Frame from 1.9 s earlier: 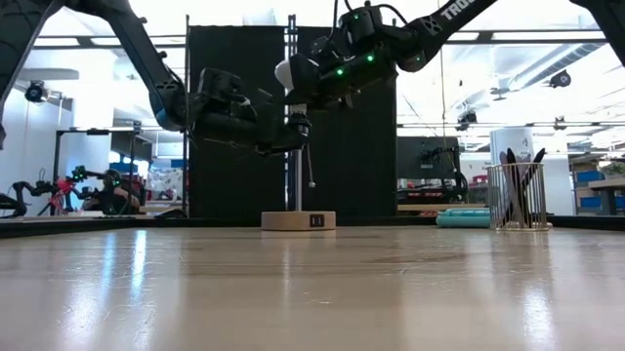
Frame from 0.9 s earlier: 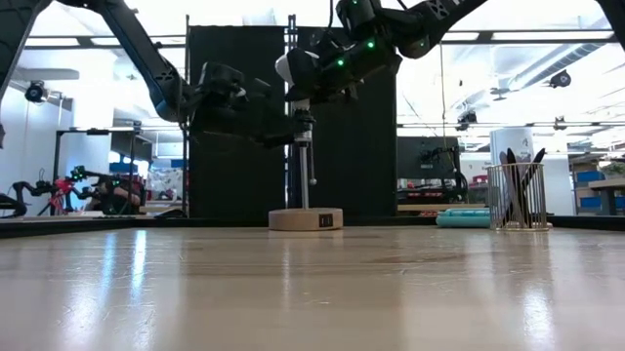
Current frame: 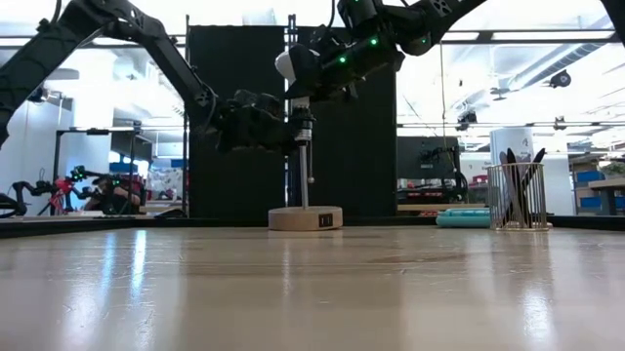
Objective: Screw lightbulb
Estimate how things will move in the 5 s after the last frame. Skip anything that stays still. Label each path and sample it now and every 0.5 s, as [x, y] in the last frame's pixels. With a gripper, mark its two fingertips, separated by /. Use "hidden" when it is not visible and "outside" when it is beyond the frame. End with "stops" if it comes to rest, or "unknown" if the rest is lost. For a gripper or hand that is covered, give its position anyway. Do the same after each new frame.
white light bulb: [298, 76] [300, 79] [305, 83] [312, 86] [306, 86] stops
left gripper: [300, 142]/[294, 137] [310, 139]/[298, 137] [318, 139]/[307, 137] [323, 143]/[313, 141] [318, 143]/[308, 141] [315, 144]/[306, 142] [311, 147]/[302, 144] [310, 153]/[300, 150] [306, 163]/[292, 157] [266, 152]/[262, 138] [229, 119]/[232, 103]
right gripper: [285, 96]/[297, 93] [288, 99]/[299, 97] [294, 103]/[305, 99] [301, 107]/[313, 104] [297, 113]/[311, 110] [296, 114]/[312, 112] [299, 114]/[315, 113] [300, 107]/[318, 111] [303, 107]/[320, 112] [305, 105]/[323, 108] [291, 71]/[315, 78]

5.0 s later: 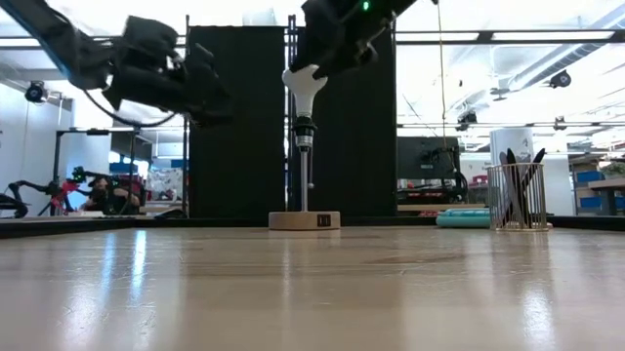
left gripper: [229, 119]/[232, 103] [222, 47]/[237, 63] [214, 2]/[241, 35] [210, 0]/[244, 28] [210, 0]/[244, 27] [213, 0]/[244, 26] [241, 0]/[246, 36] [241, 0]/[245, 35] [242, 0]/[244, 35] [244, 1]/[245, 36] [247, 3]/[247, 38]
right gripper: [291, 71]/[315, 78] [282, 35]/[329, 43] [277, 13]/[338, 21] [269, 6]/[294, 20] [285, 7]/[347, 18] [298, 0]/[351, 4] outside [383, 57]/[398, 71] [379, 72]/[395, 86] [375, 90]/[392, 102] [372, 101]/[390, 113]

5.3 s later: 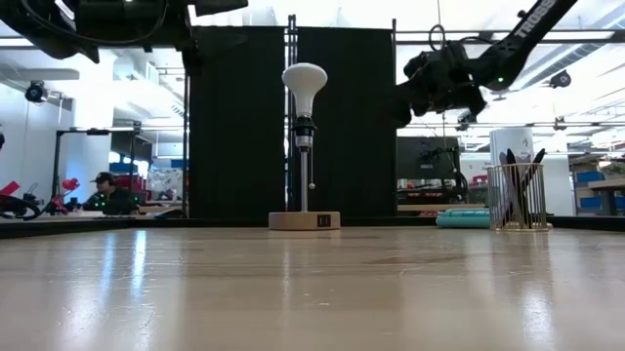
left gripper: [249, 4]/[248, 39] [257, 10]/[254, 45] [265, 18]/[261, 51] [268, 47]/[257, 76] [269, 56]/[256, 83] [269, 61]/[253, 88] [266, 55]/[250, 82] [262, 54]/[246, 81] [258, 63]/[240, 87] [256, 102]/[252, 108] [259, 140]/[266, 131]
right gripper: [371, 107]/[389, 120] [370, 110]/[387, 123] [368, 114]/[384, 126] [352, 117]/[364, 127] [326, 116]/[341, 126] [308, 104]/[316, 120] [299, 104]/[307, 118] [294, 106]/[302, 117] [290, 108]/[298, 116] stops

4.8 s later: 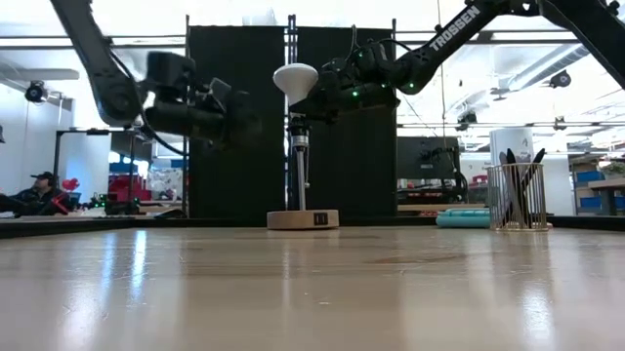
white light bulb: [296, 90] [296, 90] [296, 90] [296, 90] [297, 91] [299, 92] [303, 88] [303, 65] [314, 28] [322, 8] [316, 22]
lamp with round wooden base: [302, 180] [302, 180] [302, 180] [302, 180] [301, 179] [299, 178] [298, 174] [304, 161] [324, 140] [335, 127] [322, 134]
left gripper: [256, 130]/[262, 123] [263, 156]/[273, 144] [304, 148]/[292, 156] [305, 141]/[296, 144] [306, 138]/[298, 139] [306, 138]/[298, 137] [308, 135]/[299, 133] [312, 117]/[302, 116] [328, 85]/[318, 87] [337, 69]/[327, 72] [328, 79]/[317, 81]
right gripper: [289, 108]/[297, 116] [289, 108]/[297, 116] [289, 108]/[297, 116] [289, 108]/[297, 116] [290, 108]/[298, 115] [293, 109]/[299, 113] [294, 104]/[301, 108] [291, 80]/[302, 90] [317, 35]/[316, 56] [329, 12]/[327, 39] [317, 30]/[320, 49]

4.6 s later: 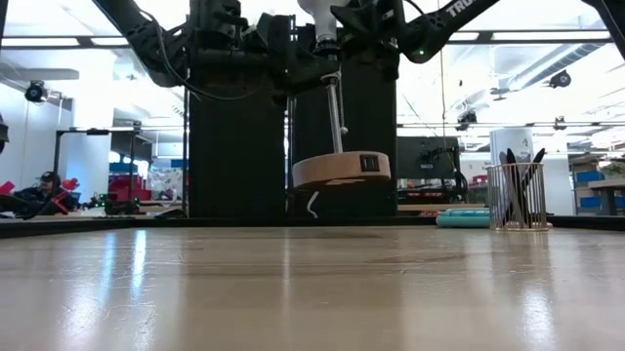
white light bulb: [323, 5] [314, 26] [305, 47] [306, 42] [321, 18] [347, 7] [355, 5] [348, 10] [324, 34] [317, 37] [329, 16]
lamp with round wooden base: [337, 125] [318, 136] [300, 148] [305, 143] [326, 129] [351, 125] [368, 125] [366, 125] [340, 136] [325, 137] [340, 124]
left gripper: [339, 66]/[328, 70] [325, 82]/[314, 84] [311, 98]/[301, 98] [314, 94]/[303, 93] [333, 77]/[321, 78] [358, 70]/[345, 73] [371, 67]/[359, 71] [367, 68]/[355, 71] [342, 85]/[330, 87] [331, 89]/[319, 90] [344, 72]/[332, 75]
right gripper: [330, 9]/[329, 36] [314, 35]/[317, 52] [297, 61]/[305, 69] [303, 57]/[307, 66] [325, 27]/[324, 47] [363, 1]/[356, 40] [361, 4]/[356, 37] [351, 13]/[348, 39] [321, 41]/[325, 56] [316, 46]/[323, 59] [336, 19]/[341, 46]

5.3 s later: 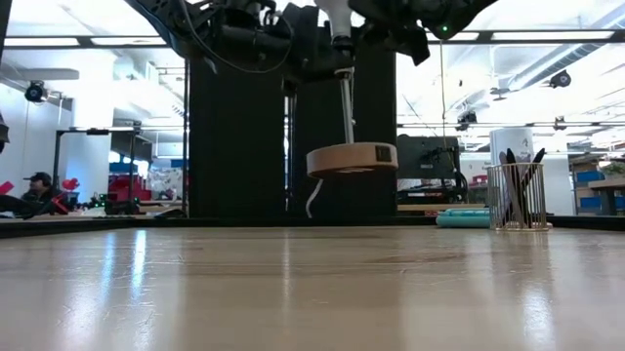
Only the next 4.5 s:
white light bulb: [337, 4] [330, 15] [323, 26] [314, 39] [314, 27] [286, 4] [298, 51] [299, 55] stops
lamp with round wooden base: [349, 117] [341, 122] [333, 128] [323, 137] [304, 132] [306, 115] [295, 165] [299, 173] stops
left gripper: [353, 62]/[340, 65] [345, 70]/[332, 73] [337, 77]/[325, 80] [327, 88]/[315, 90] [318, 78]/[306, 78] [307, 60]/[294, 64] [307, 109]/[295, 110] [310, 114]/[297, 115] [307, 121]/[296, 120] [304, 128]/[294, 126]
right gripper: [348, 3]/[352, 38] [334, 21]/[341, 46] [320, 39]/[330, 54] [317, 51]/[325, 59] [342, 39]/[358, 52] [365, 41]/[377, 62] [340, 45]/[359, 62] [336, 54]/[349, 74] [312, 59]/[329, 76] [289, 65]/[309, 78]

